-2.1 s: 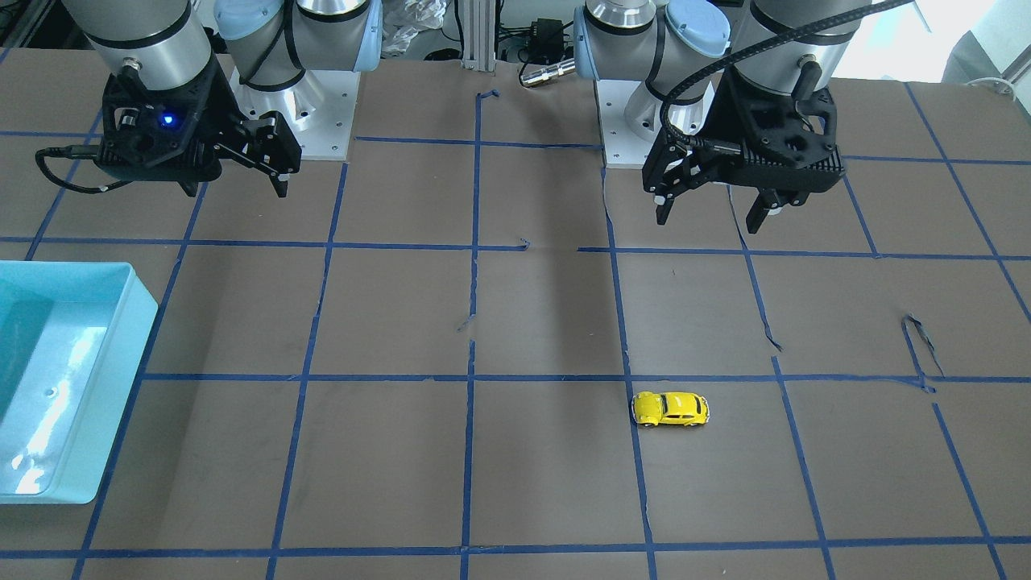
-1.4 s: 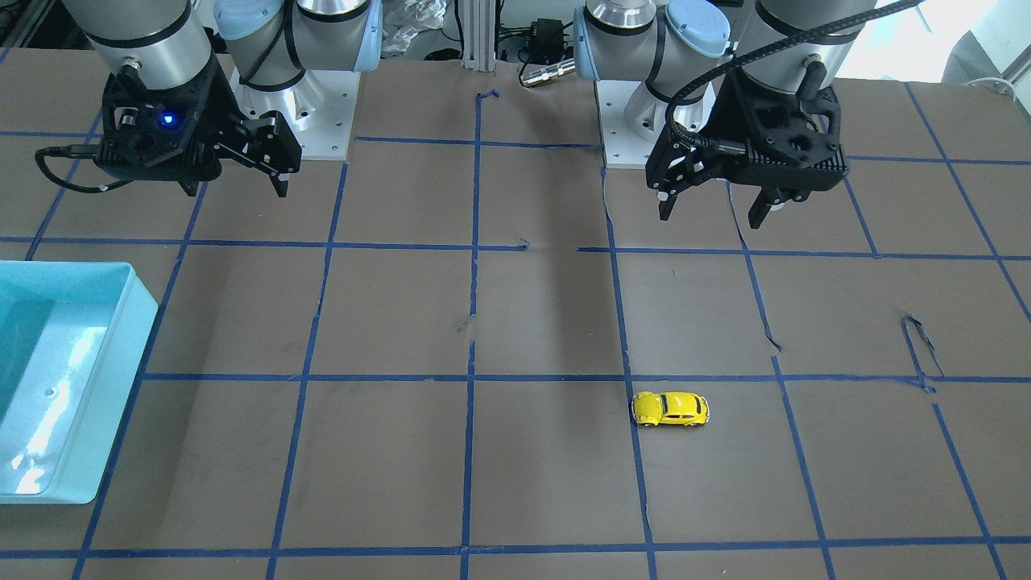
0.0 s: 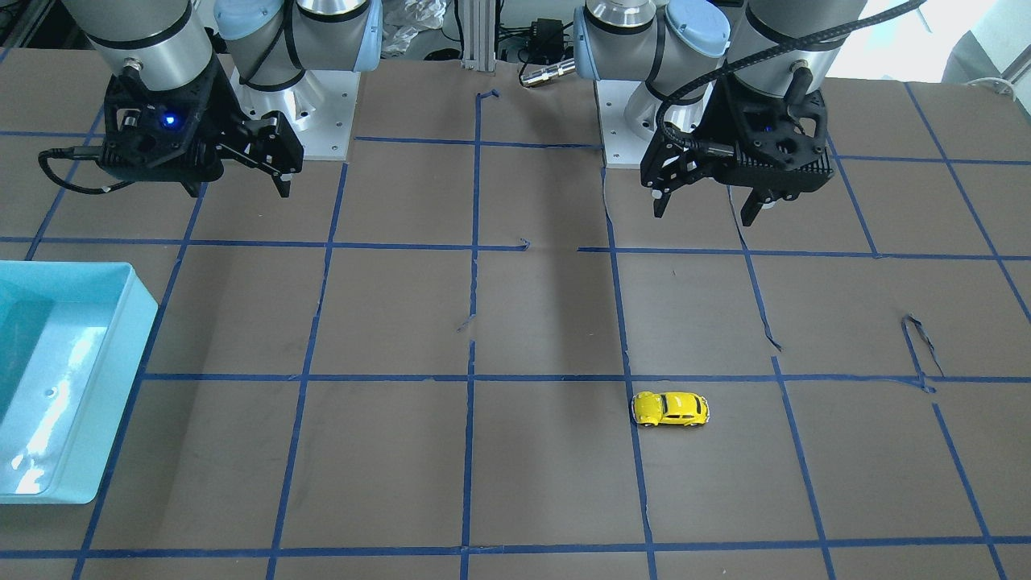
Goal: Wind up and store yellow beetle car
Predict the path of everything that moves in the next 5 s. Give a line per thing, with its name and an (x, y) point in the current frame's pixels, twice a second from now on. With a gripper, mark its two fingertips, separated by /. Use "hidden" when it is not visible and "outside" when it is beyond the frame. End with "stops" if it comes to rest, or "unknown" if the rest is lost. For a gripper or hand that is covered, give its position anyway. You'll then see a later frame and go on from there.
robot's left gripper: (739, 220)/(660, 212) (739, 222)/(661, 215) (740, 222)/(661, 215) (732, 253)/(655, 243) (707, 292)/(638, 280) (700, 327)/(635, 307) (709, 355)/(650, 318) (694, 375)/(658, 323) (671, 413)/(656, 355) (678, 427)/(673, 371) (681, 431)/(669, 377)

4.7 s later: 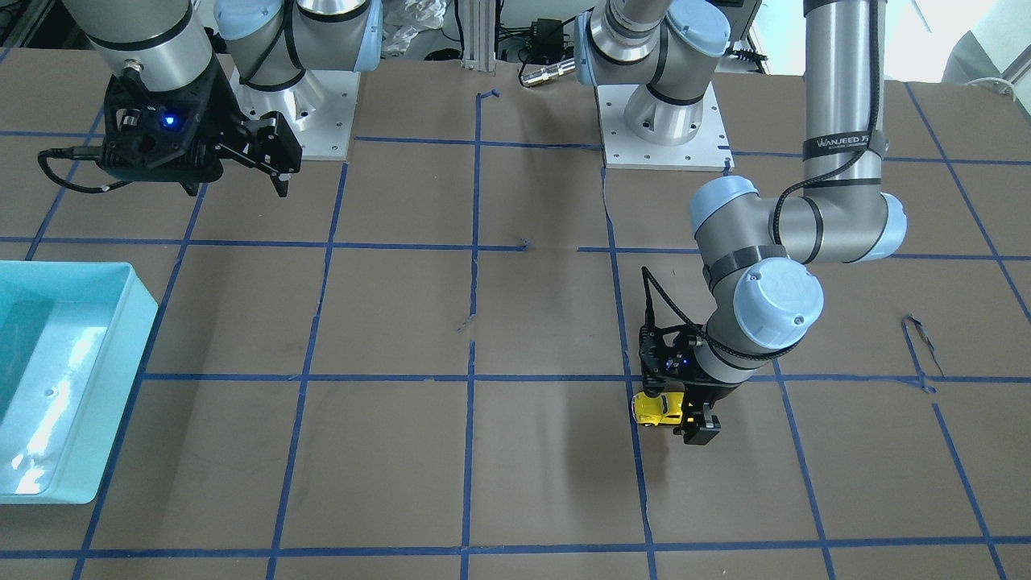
yellow beetle toy car: (670, 409) (670, 409) (670, 409) (670, 409) (671, 411) (673, 413) (689, 414) (722, 414) (739, 413) (753, 412) (763, 411)
robot's left gripper: (679, 428)/(672, 373) (679, 435)/(669, 382) (674, 442)/(670, 390) (676, 436)/(668, 386) (674, 430)/(667, 389) (675, 427)/(670, 400) (687, 427)/(683, 400) (726, 425)/(719, 399) (750, 423)/(743, 397) (760, 422)/(753, 396) (768, 422)/(760, 395)

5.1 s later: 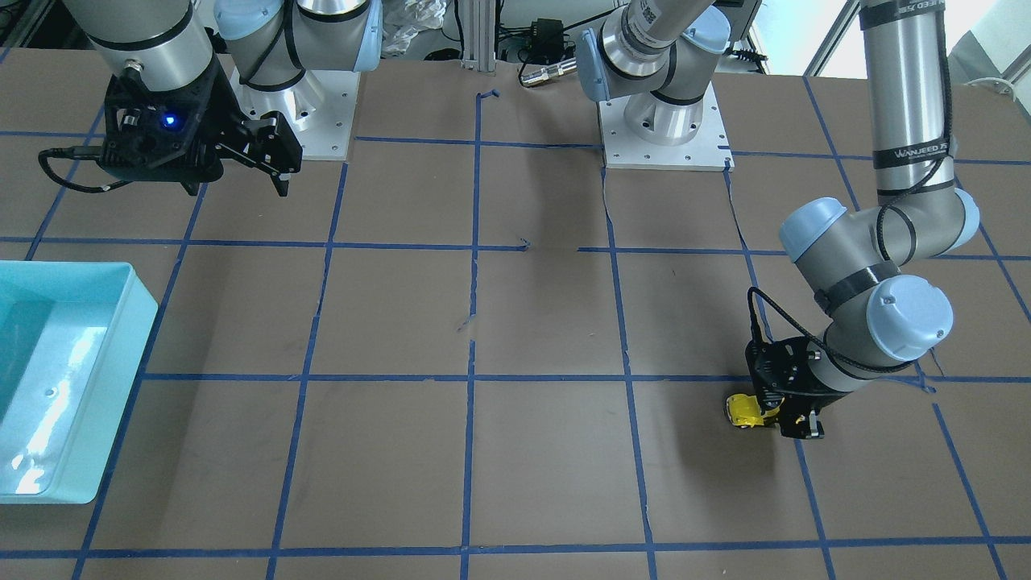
yellow beetle toy car: (764, 411) (616, 410) (413, 412) (175, 416) (169, 417) (170, 417) (171, 417) (172, 417) (172, 417) (168, 410) (162, 400)
robot's left gripper: (769, 424)/(760, 392) (777, 433)/(762, 381) (745, 426)/(725, 372) (688, 381)/(642, 332) (703, 272)/(631, 246) (762, 211)/(677, 200) (770, 224)/(684, 215) (766, 235)/(681, 225) stops
robot's right gripper: (282, 190)/(201, 189) (283, 191)/(202, 190) (283, 191)/(202, 191) (279, 196)/(198, 196) (260, 223)/(178, 242) (215, 275)/(147, 323) (176, 346)/(127, 405) (176, 387)/(139, 449) (180, 397)/(146, 457) (182, 396)/(152, 452) (180, 402)/(165, 431)

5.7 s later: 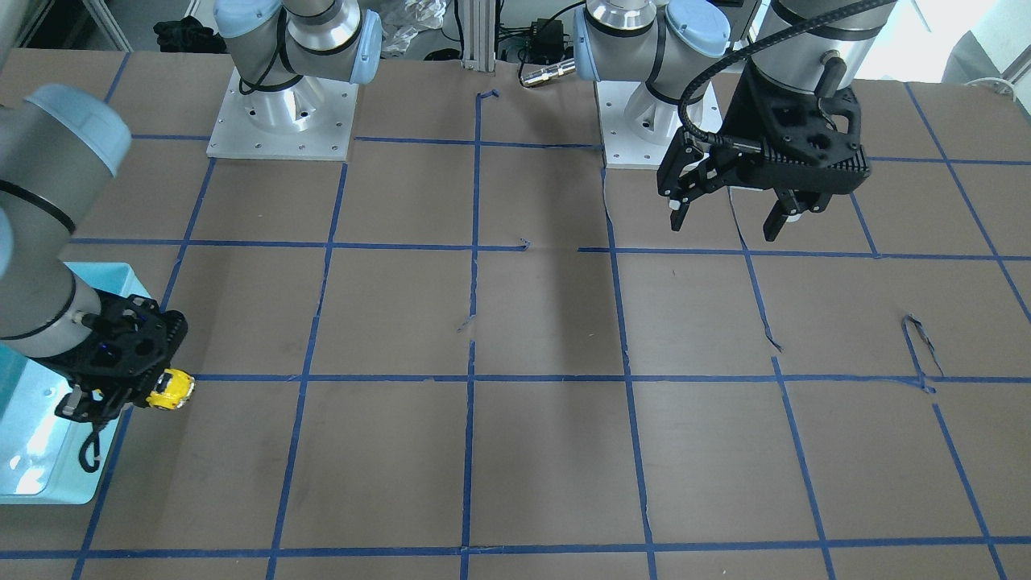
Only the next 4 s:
yellow beetle toy car: (155, 387) (44, 359) (11, 380) (27, 386) (42, 384) (53, 382) stops
robot's right gripper: (164, 370)/(145, 403) (52, 341)/(30, 376) (9, 365)/outside (38, 373)/(22, 404) (33, 351)/outside (18, 298)/outside (36, 265)/outside (184, 269)/(102, 252) (258, 235)/(179, 221)

